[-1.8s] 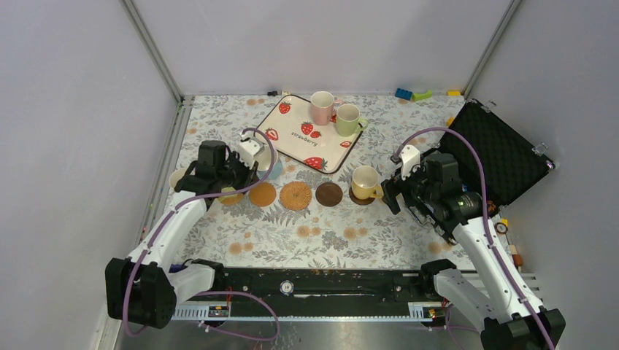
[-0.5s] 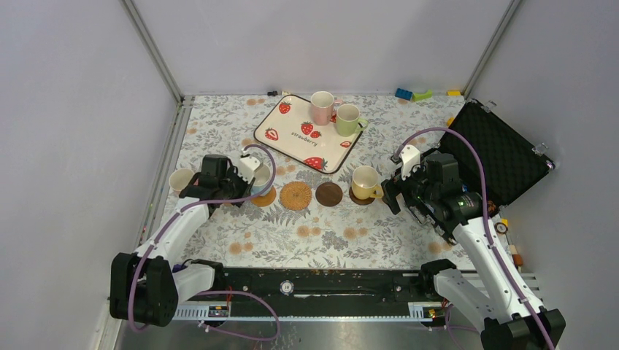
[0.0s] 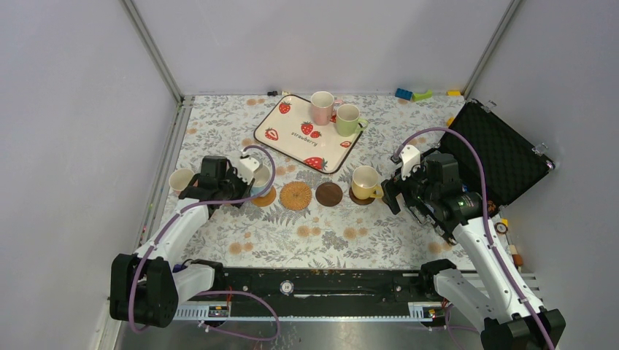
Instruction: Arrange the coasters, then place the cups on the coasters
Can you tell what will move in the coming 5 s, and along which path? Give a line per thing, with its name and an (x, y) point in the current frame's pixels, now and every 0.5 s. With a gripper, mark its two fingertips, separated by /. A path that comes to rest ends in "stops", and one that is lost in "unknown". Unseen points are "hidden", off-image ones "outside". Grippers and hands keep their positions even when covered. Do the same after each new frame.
robot's left gripper: (247, 192)/(250, 195) (249, 196)/(252, 198) (248, 195)/(250, 197) (247, 195)/(249, 198) (245, 193)/(251, 198) (239, 184)/(258, 203) (243, 179)/(261, 201) (230, 164)/(253, 184) (214, 176)/(242, 190) stops
robot's right gripper: (383, 198)/(404, 181) (383, 198)/(404, 182) (383, 198)/(404, 182) (383, 198)/(404, 182) (383, 198)/(404, 182) (383, 198)/(404, 182) (384, 198)/(406, 181) (388, 190)/(412, 174) (379, 140)/(403, 124) (357, 128)/(375, 116) (349, 124)/(367, 115)

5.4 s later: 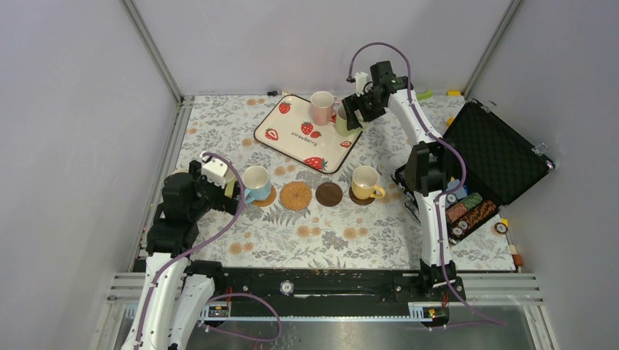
light green cup: (348, 120) (346, 119) (345, 118) (345, 118) (344, 118) (344, 118) (344, 122) (314, 151) (294, 171) (292, 180) (294, 184)
robot's right gripper: (348, 129)/(365, 121) (344, 132)/(358, 125) (347, 128)/(363, 121) (348, 130)/(365, 124) (348, 128)/(357, 124) (353, 126)/(355, 125) (353, 128)/(355, 128) (324, 150)/(326, 148) (306, 177)/(307, 175) (306, 186)/(307, 184) (307, 189)/(308, 187)

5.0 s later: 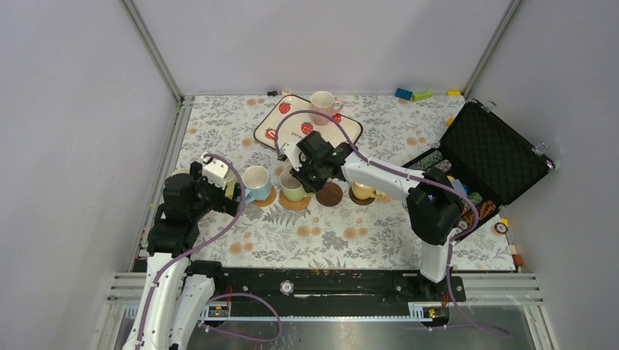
robot's right gripper: (307, 190)/(308, 188) (304, 196)/(312, 181) (307, 163)/(321, 139) (335, 97)/(357, 80) (361, 81)/(381, 66) (354, 87)/(372, 71) (340, 97)/(355, 79) (333, 113)/(345, 94) (342, 100)/(360, 82) (331, 100)/(351, 87) (323, 122)/(342, 110)

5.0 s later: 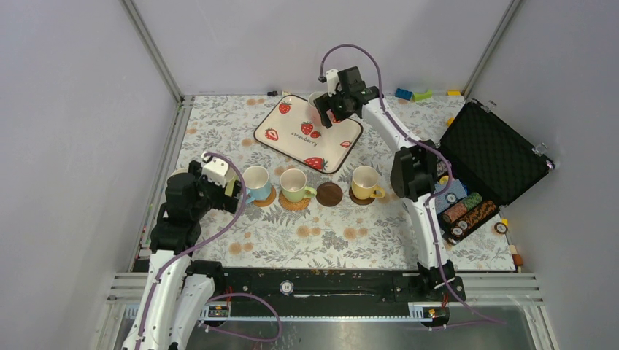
pink cup: (319, 108) (319, 108) (320, 109) (329, 110) (339, 118) (336, 157) (333, 170) (330, 180) stops
robot's right gripper: (323, 123)/(342, 112) (323, 121)/(339, 111) (328, 116)/(330, 115) (333, 112)/(335, 110) (351, 140)/(353, 138) (350, 180)/(353, 178) (346, 182)/(348, 180) (342, 192)/(344, 189) (340, 192)/(342, 190) stops

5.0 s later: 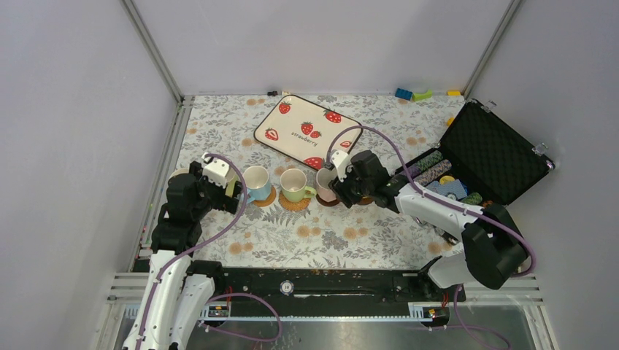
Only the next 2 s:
robot's right gripper: (337, 198)/(346, 186) (337, 185)/(353, 161) (391, 156)/(424, 138) (401, 182)/(434, 171) unknown

